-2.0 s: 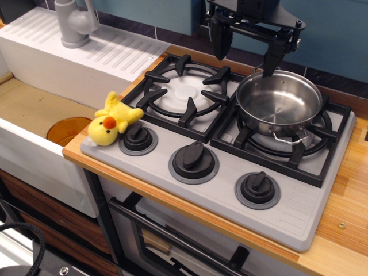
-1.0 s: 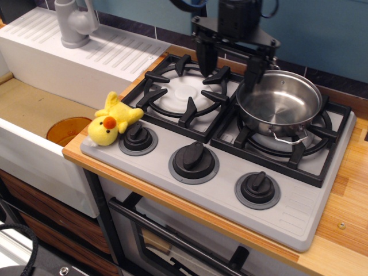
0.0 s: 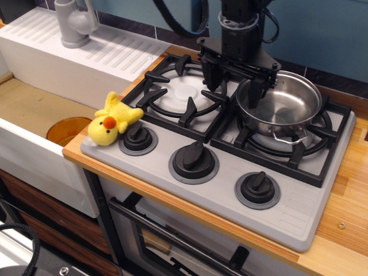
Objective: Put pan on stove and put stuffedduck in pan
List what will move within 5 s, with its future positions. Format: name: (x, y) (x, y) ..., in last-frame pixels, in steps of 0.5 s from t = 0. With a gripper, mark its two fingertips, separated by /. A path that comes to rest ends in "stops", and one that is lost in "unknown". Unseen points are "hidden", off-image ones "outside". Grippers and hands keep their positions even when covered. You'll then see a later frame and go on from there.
silver metal pan: (279, 104) (279, 104) (281, 105) (272, 109) (250, 70) (206, 45) (186, 55) (188, 77) (188, 81) stops
black robot gripper: (213, 91)/(252, 108) (221, 101)/(253, 113) (232, 105)/(245, 110) (230, 94)/(240, 98) (208, 56)/(217, 60) (167, 33)/(177, 37) (149, 46)/(158, 50) (150, 61)/(163, 68) (140, 55)/(169, 71) (140, 47)/(170, 65) (140, 43)/(172, 61)

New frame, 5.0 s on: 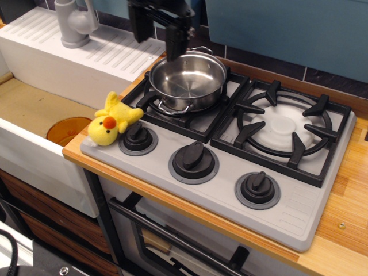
yellow stuffed duck: (113, 120) (113, 120) (113, 120) (113, 120) (112, 120) (106, 117) (107, 121) (104, 108) (103, 75) (131, 59) (163, 59)
black robot gripper: (140, 43)/(172, 61) (109, 46)/(143, 65) (68, 76)/(105, 95) (64, 100)/(104, 120) (87, 116)/(125, 134) (89, 121)/(120, 137) (99, 124)/(119, 135) (93, 111)/(116, 124) (91, 78)/(117, 92) (117, 63)/(144, 77) (150, 63)/(175, 75)

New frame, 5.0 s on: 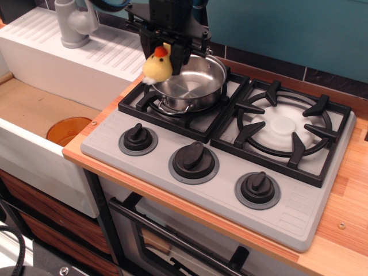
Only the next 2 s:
yellow stuffed duck: (163, 59) (177, 64) (194, 79) stops
black robot gripper: (150, 63)/(175, 75) (155, 56)/(185, 70) (158, 50)/(196, 67) (160, 47)/(199, 64) (166, 46)/(207, 64)

